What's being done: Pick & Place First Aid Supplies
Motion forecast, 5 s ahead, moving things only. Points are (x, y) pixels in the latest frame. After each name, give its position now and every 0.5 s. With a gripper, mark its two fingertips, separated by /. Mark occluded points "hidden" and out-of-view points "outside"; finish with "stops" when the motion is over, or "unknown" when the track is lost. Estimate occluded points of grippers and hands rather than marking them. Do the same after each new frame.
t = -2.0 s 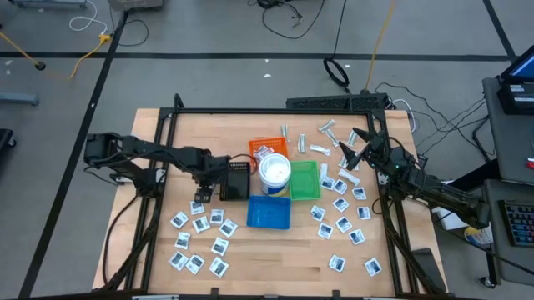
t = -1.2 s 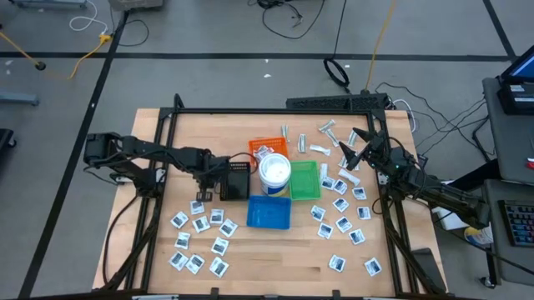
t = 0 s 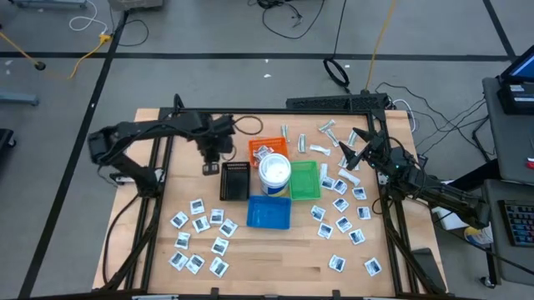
robot's left gripper: (216, 161)/(216, 162) (242, 150)/(242, 150) (256, 145)/(256, 145) (262, 148)/(262, 148) (260, 147)/(260, 151) (251, 135)/(256, 148) (234, 138)/(241, 151) (208, 157)/(220, 164) (190, 185)/(204, 189) (187, 198)/(201, 202) (190, 204)/(204, 209)

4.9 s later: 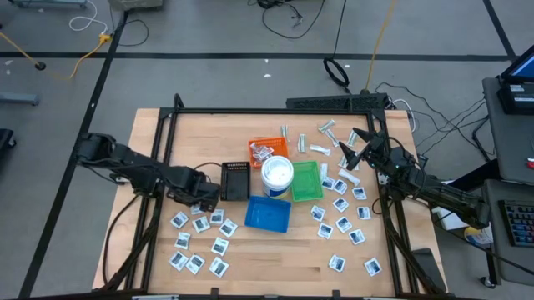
white wipe packet: (197, 207) (196, 206) (196, 206) (201, 200) (213, 190) (232, 182) (234, 183) (238, 185) stops
robot's left gripper: (188, 203)/(202, 208) (197, 206)/(203, 208) (195, 205)/(196, 205) (195, 202)/(197, 203) (215, 187)/(216, 187) (232, 180)/(233, 181) (233, 181)/(235, 182) (234, 178)/(241, 181) (232, 175)/(243, 179) (227, 172)/(236, 179) (214, 186)/(217, 198)

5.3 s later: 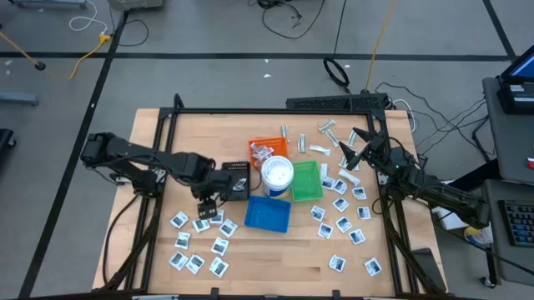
white wipe packet: (201, 224) hidden hidden hidden hidden hidden (213, 201) (222, 197) (231, 192) stops
white wipes canister: (277, 177) (277, 177) (277, 177) (277, 177) (277, 177) (277, 177) (278, 177) (282, 176) (286, 176) stops
robot's left gripper: (205, 196)/(208, 208) (199, 210)/(202, 222) (195, 214)/(199, 226) (197, 214)/(200, 222) (197, 218)/(198, 219) (188, 204)/(188, 204) (213, 188)/(213, 188) (223, 186)/(223, 186) (225, 179)/(229, 186) (222, 172)/(232, 180) (239, 151)/(248, 161)

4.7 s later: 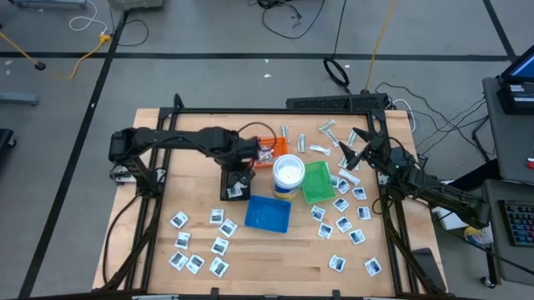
white wipes canister: (288, 176) (288, 176) (288, 176) (286, 176) (285, 176) (280, 175) (269, 173) (265, 172) stops
robot's left gripper: (229, 165)/(239, 174) (250, 141)/(258, 152) (291, 130)/(296, 142) (308, 161)/(307, 177) (302, 167)/(302, 182) (293, 166)/(294, 181) (284, 158)/(286, 172) (286, 142)/(289, 157) (251, 116)/(259, 129) (214, 146)/(225, 155) (187, 183)/(198, 189)

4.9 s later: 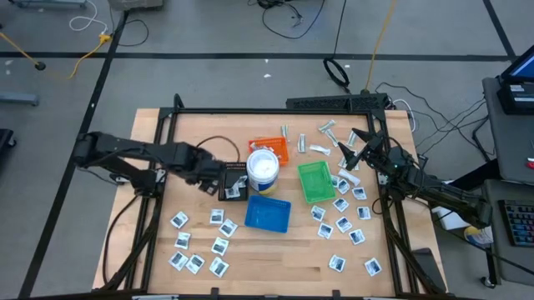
white wipe packet: (179, 220) (179, 220) (179, 220) (179, 220) hidden hidden hidden hidden (236, 187) stops
robot's left gripper: (192, 177)/(204, 184) (175, 202)/(187, 209) (176, 216)/(186, 223) (177, 221)/(187, 228) (183, 223)/(183, 223) (196, 206)/(196, 206) (217, 189)/(217, 190) (235, 181)/(235, 181) (233, 176)/(237, 185) (221, 181)/(229, 187) (199, 197)/(209, 200)

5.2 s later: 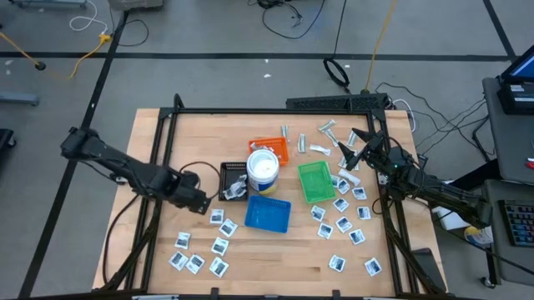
white wipe packet: (217, 217) (217, 217) hidden hidden (214, 212) (202, 206) (213, 198) (221, 195) (227, 194) (233, 193) (233, 193)
robot's left gripper: (188, 202)/(198, 206) (190, 209)/(201, 212) (204, 214)/(215, 217) (206, 216)/(211, 218) (204, 219)/(204, 220) (198, 202)/(198, 202) (212, 194)/(212, 194) (229, 186)/(229, 186) (230, 181)/(232, 189) (217, 189)/(223, 198) (185, 213)/(191, 219)

